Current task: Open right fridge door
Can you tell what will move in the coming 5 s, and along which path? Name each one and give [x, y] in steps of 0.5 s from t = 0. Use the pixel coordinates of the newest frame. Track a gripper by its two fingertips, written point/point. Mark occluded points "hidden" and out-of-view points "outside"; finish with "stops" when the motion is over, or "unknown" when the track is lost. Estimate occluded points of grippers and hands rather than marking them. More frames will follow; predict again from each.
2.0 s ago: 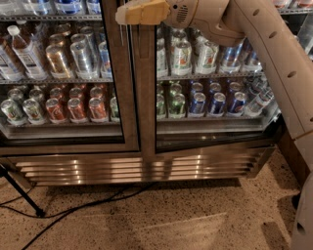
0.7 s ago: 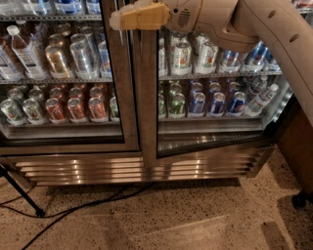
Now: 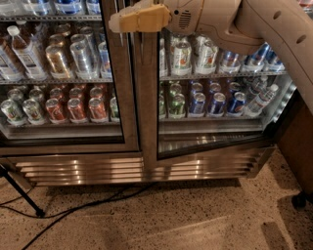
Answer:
yellow two-finger robot gripper: [110, 23]/[130, 0] [109, 24]/[130, 0] [109, 24]/[130, 0] [111, 26]/[130, 0] [113, 29]/[132, 0] [113, 30]/[132, 1] [112, 30]/[131, 1] [111, 33]/[130, 1] [111, 34]/[130, 2] stops

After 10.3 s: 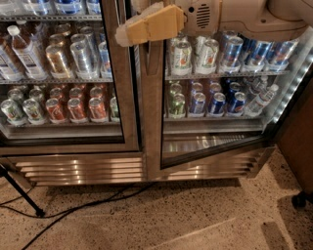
steel-framed glass fridge door: [223, 80] [223, 80] [224, 80] [225, 82] [225, 83] [225, 83] [225, 83] [225, 83] [225, 83] [226, 84] [229, 85]
yellow two-finger robot gripper: [116, 36]/[133, 6] [117, 35]/[133, 6] [119, 36]/[135, 7] [121, 36]/[137, 8] [126, 27]/[138, 7] [131, 16]/[139, 4] [132, 16]/[139, 4] [132, 15]/[140, 3] [132, 15]/[140, 3] [135, 17]/[142, 4] [144, 21]/[152, 11]

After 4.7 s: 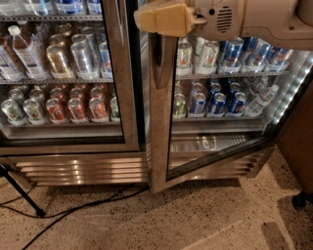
yellow two-finger robot gripper: [135, 17]/[142, 4] [143, 21]/[150, 10] [142, 20]/[150, 10] [145, 21]/[152, 11] [151, 21]/[156, 13] [147, 24]/[156, 13] [138, 29]/[154, 14] [132, 35]/[154, 14] [127, 41]/[153, 14] [122, 46]/[153, 14] [119, 49]/[153, 14]

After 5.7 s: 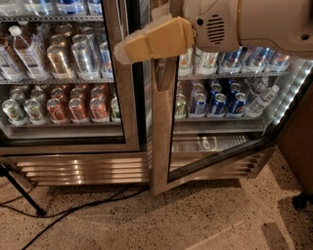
yellow two-finger robot gripper: [115, 53]/[153, 15] [115, 53]/[153, 14] [114, 54]/[154, 14] [114, 55]/[155, 14] [114, 57]/[155, 14] [114, 59]/[155, 15] [115, 61]/[157, 16] [116, 62]/[159, 17] [118, 63]/[161, 18] [119, 64]/[163, 19] [119, 66]/[164, 20]

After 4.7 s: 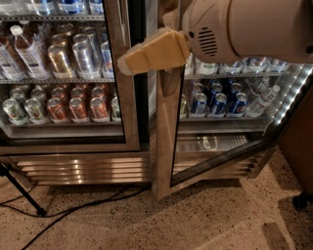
yellow two-finger robot gripper: [119, 65]/[164, 20] [118, 66]/[164, 20] [118, 67]/[164, 21] [118, 69]/[165, 22] [122, 71]/[168, 23] [127, 73]/[173, 25] [124, 74]/[171, 25] [123, 72]/[171, 25] [123, 71]/[173, 25] [124, 72]/[174, 26] [124, 73]/[177, 27]

